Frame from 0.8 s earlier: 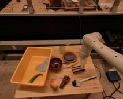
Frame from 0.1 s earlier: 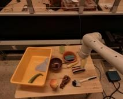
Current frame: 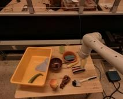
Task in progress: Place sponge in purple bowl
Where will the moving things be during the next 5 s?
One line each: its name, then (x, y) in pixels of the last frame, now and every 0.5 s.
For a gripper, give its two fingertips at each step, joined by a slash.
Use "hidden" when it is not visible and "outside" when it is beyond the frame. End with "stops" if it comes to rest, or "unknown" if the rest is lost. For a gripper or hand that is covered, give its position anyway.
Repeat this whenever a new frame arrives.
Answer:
robot's right gripper: (81, 66)/(75, 55) (81, 66)/(75, 55) (81, 66)/(75, 55) (81, 65)/(75, 53) (78, 62)/(73, 51) (76, 60)/(71, 50) (75, 60)/(70, 50) (74, 59)/(70, 50) (73, 58)/(70, 51) (72, 58)/(70, 52) (72, 58)/(69, 52)

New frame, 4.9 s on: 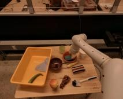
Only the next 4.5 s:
teal sponge: (70, 58) (70, 58) (70, 58) (69, 57) (69, 56) (67, 55) (64, 55) (61, 56) (60, 58) (59, 59)
robot's right gripper: (72, 58)/(69, 52) (72, 59)/(69, 53) (72, 60)/(69, 54) (71, 58)/(70, 56) (71, 56)/(71, 55) (70, 53)/(70, 52) (67, 53)/(66, 52) (63, 55)/(63, 55) (64, 59)/(60, 54) (65, 62)/(57, 52)

